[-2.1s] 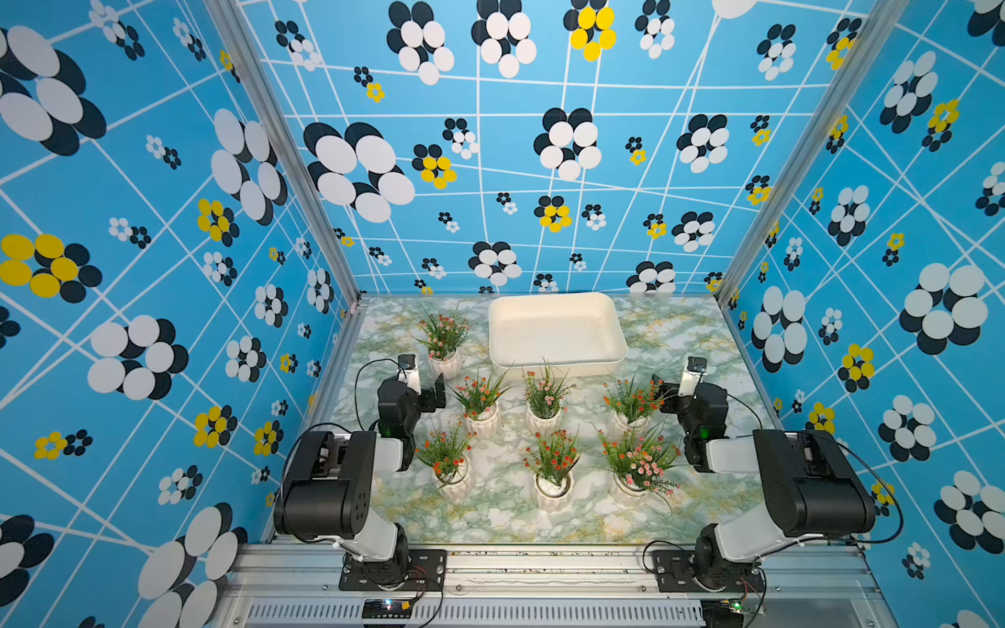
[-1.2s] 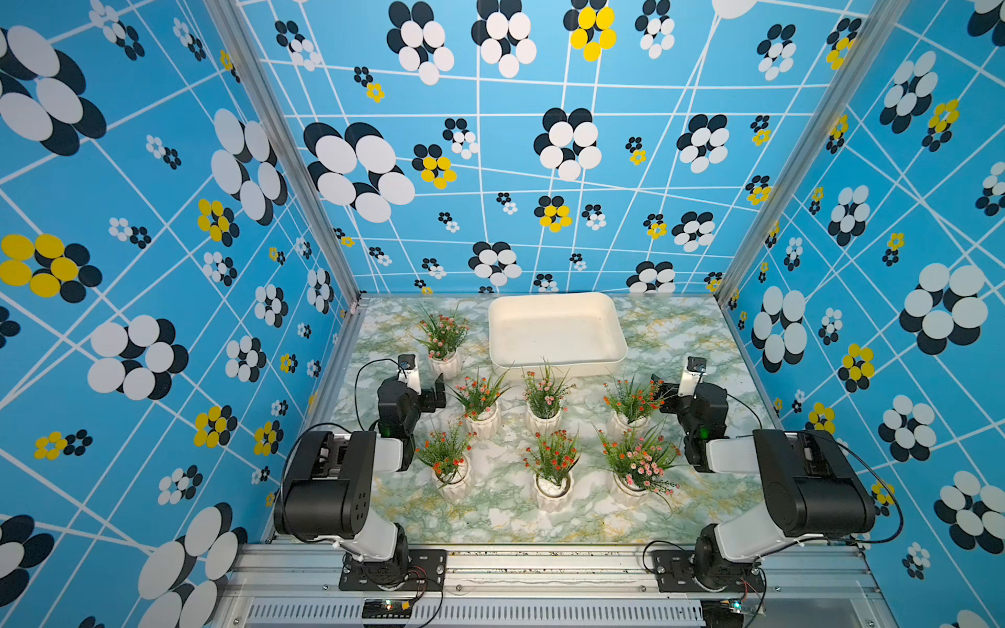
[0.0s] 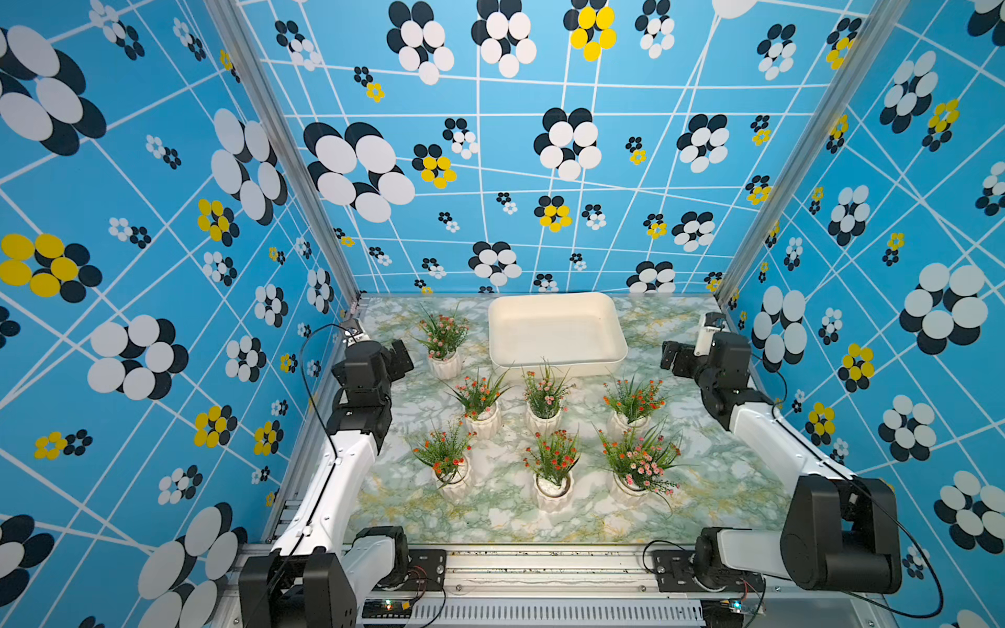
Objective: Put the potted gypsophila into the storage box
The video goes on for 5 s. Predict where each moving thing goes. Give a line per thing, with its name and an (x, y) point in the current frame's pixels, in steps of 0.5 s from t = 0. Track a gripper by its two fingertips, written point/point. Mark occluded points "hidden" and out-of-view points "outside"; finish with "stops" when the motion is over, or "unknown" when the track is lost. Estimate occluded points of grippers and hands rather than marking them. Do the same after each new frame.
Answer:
potted gypsophila with orange flowers: (631, 408) (631, 408) (631, 408) (631, 408) (630, 407) (629, 407) (628, 407) (631, 407) (636, 408) (643, 393) (630, 365)
robot's left gripper: (352, 357)/(394, 341) (355, 352)/(396, 334) (381, 351)/(418, 336) (411, 388)/(447, 373) (416, 395)/(451, 380) stops
robot's right gripper: (664, 344)/(703, 351) (680, 364)/(721, 380) (686, 407)/(726, 427) (658, 414)/(689, 430) (645, 409)/(666, 420) (645, 408)/(658, 414) (644, 407)/(655, 411) (646, 421)/(658, 425) (653, 426)/(658, 427) (660, 414)/(663, 415) (661, 361)/(664, 361)

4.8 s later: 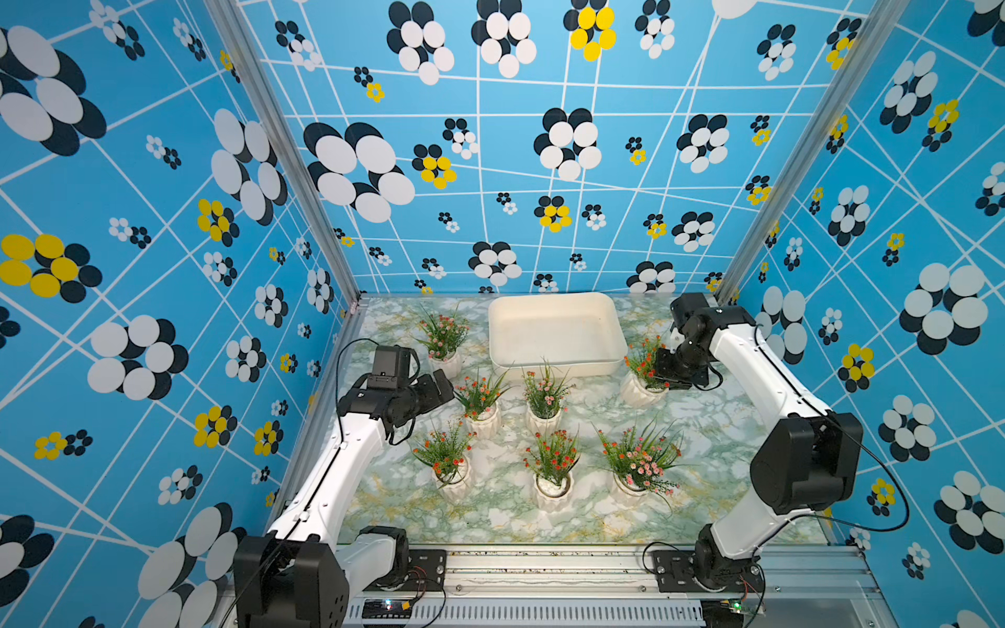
potted gypsophila with orange flowers: (645, 374) (608, 353) (570, 332) (551, 335) stops
robot's left gripper: (416, 403)/(451, 385) (415, 403)/(450, 386) (411, 401)/(446, 384) (409, 401)/(445, 384) (408, 402)/(443, 385) (407, 405)/(443, 387) (407, 407)/(442, 389) (405, 407)/(441, 389) (390, 400)/(424, 377) (383, 386)/(414, 359) (392, 380)/(418, 357)
robot's right gripper: (663, 386)/(666, 387) (641, 328)/(644, 329) (586, 336)/(588, 336) (569, 348)/(571, 348) (568, 348)/(571, 348) (563, 350)/(565, 350) (560, 352)/(563, 353) (558, 348)/(567, 348) (575, 312)/(614, 315) (640, 363)/(684, 370) (646, 406)/(687, 417)

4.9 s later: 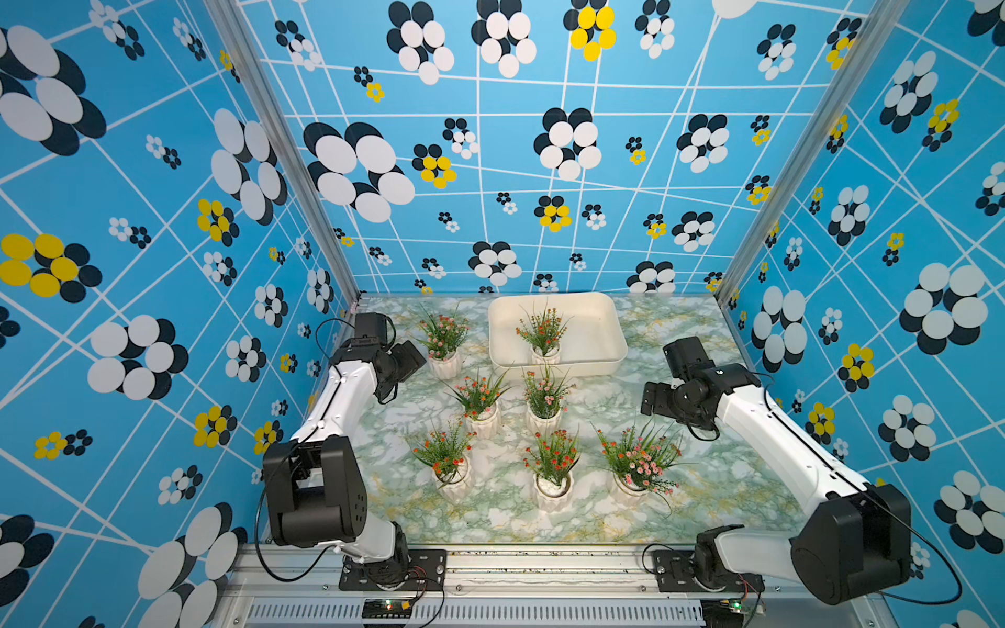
potted gypsophila with red flowers: (444, 344) (444, 344) (444, 344) (444, 344) (446, 342) (447, 340) (450, 337) (462, 304) (488, 287) (501, 297) (513, 306)
robot's left gripper: (391, 381)/(418, 357) (404, 371)/(429, 351) (415, 363)/(434, 349) (421, 360)/(433, 352) (427, 354)/(431, 350) (431, 351)/(436, 348) (429, 350)/(432, 349) (441, 324)/(444, 323) (483, 289)/(486, 289) (493, 300)/(496, 300) (495, 306)/(497, 305)

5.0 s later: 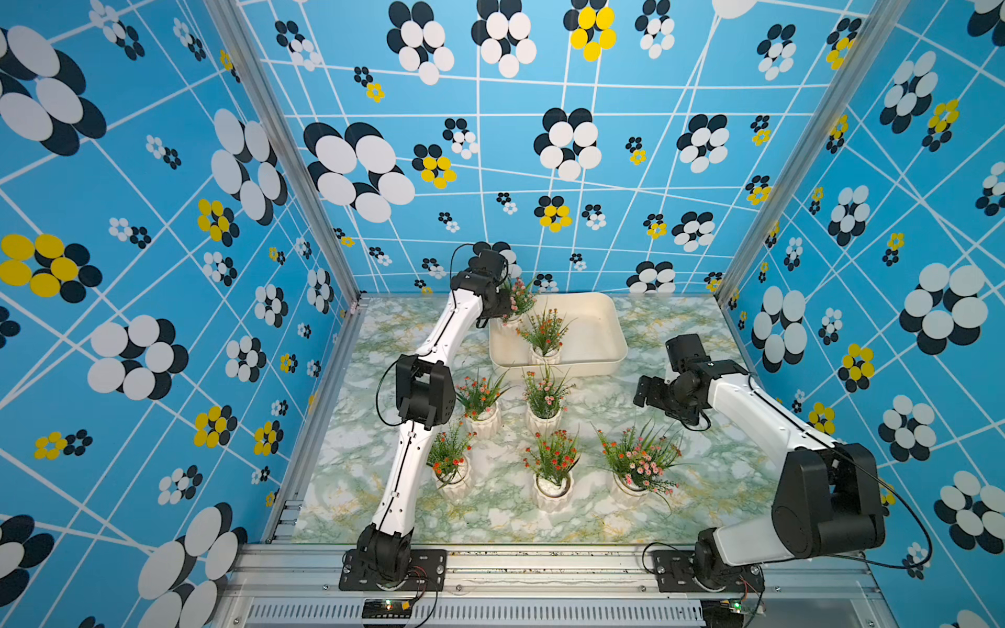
robot's left gripper: (495, 306)/(498, 305) (489, 303)/(492, 303) (490, 307)/(494, 306) (481, 304)/(501, 298) (469, 298)/(487, 292) (445, 301)/(470, 293) (397, 340)/(431, 323) (379, 380)/(414, 356) (381, 383)/(414, 359) (384, 392)/(418, 368) (384, 392)/(417, 368)
robot's right gripper: (635, 401)/(671, 414) (634, 403)/(671, 416) (633, 401)/(670, 414) (632, 399)/(668, 412) (631, 399)/(667, 412) (631, 388)/(666, 400) (598, 395)/(630, 400) (561, 400)/(590, 402) (556, 403)/(577, 406) (556, 405)/(565, 405) (563, 404)/(566, 404)

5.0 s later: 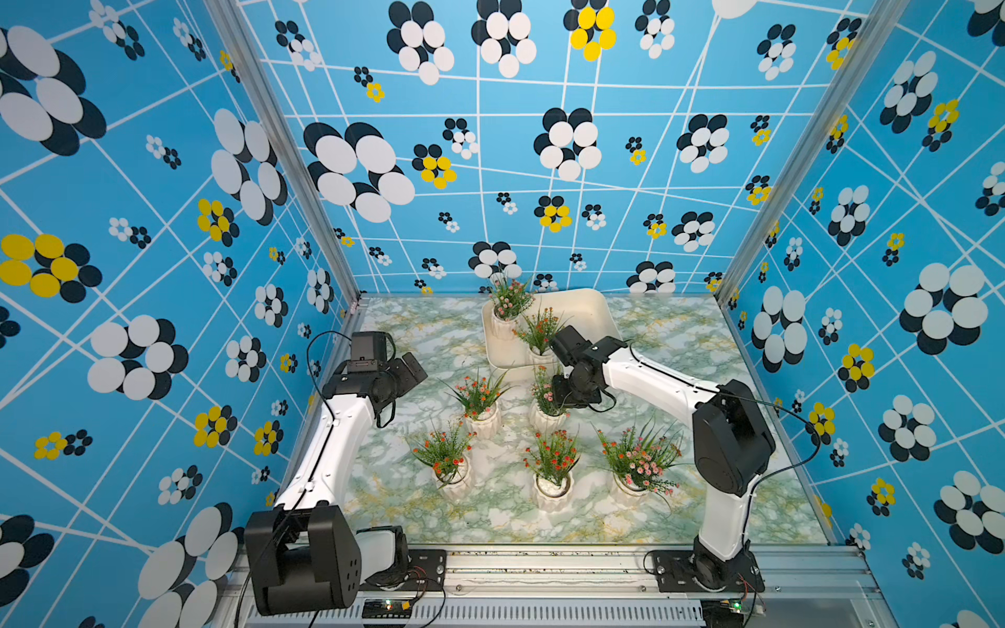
potted gypsophila with red flowers: (550, 400) (569, 369) (588, 335) (593, 320) (586, 322) (579, 328) stops
robot's left gripper: (384, 392)/(417, 368) (385, 393)/(418, 369) (386, 388)/(418, 363) (383, 387)/(416, 362) (382, 387)/(415, 362) (382, 387)/(415, 362) (382, 387)/(414, 362) (381, 391)/(414, 366) (366, 408)/(400, 378) (369, 476)/(407, 447) (388, 504)/(429, 481)
robot's right gripper: (563, 404)/(566, 404) (568, 382)/(571, 382) (608, 332)/(611, 332) (604, 328)/(607, 328) (600, 331)/(602, 331) (592, 339)/(595, 339) (588, 347)/(591, 348) (586, 340)/(603, 342) (614, 329)/(656, 335) (634, 375)/(675, 384) (629, 375)/(669, 384)

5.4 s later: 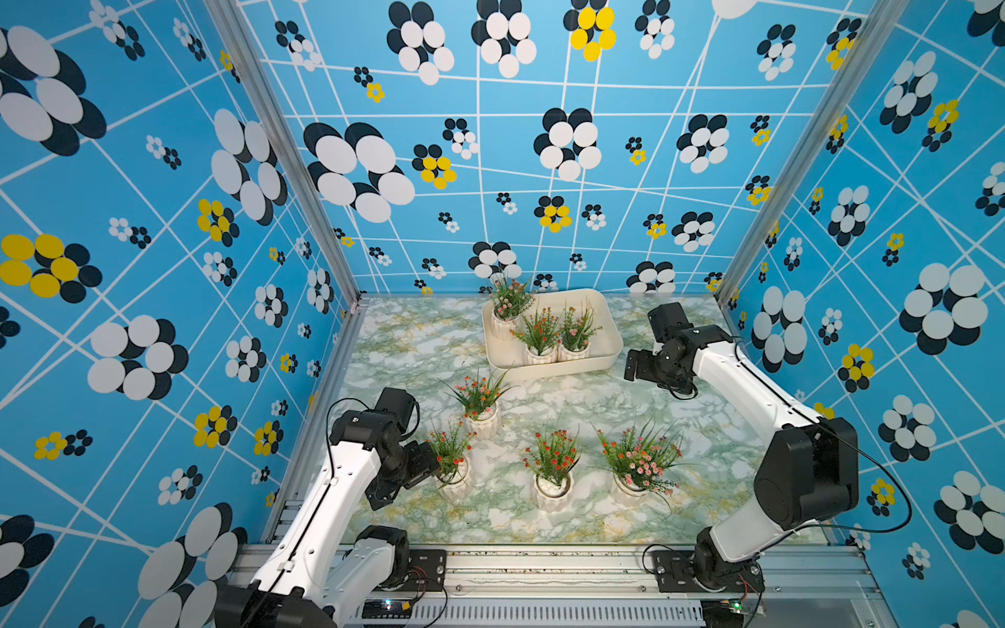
potted gypsophila with orange flowers: (449, 460) (452, 458) (454, 459) (454, 460) (453, 460) (453, 456) (454, 444) (455, 406) (465, 353) (487, 323) (504, 322)
robot's left gripper: (394, 497)/(432, 472) (408, 489)/(441, 466) (417, 490)/(443, 473) (424, 484)/(443, 472) (435, 478)/(442, 474) (434, 476)/(438, 474) (432, 456)/(435, 455) (428, 426)/(431, 424) (442, 356)/(445, 355) (464, 328)/(468, 328) (485, 330)/(488, 330)
robot's right gripper: (628, 375)/(668, 385) (628, 380)/(668, 390) (630, 383)/(669, 393) (626, 383)/(664, 393) (624, 383)/(662, 393) (623, 384)/(661, 394) (621, 384)/(658, 395) (610, 369)/(645, 382) (600, 351)/(630, 369) stops

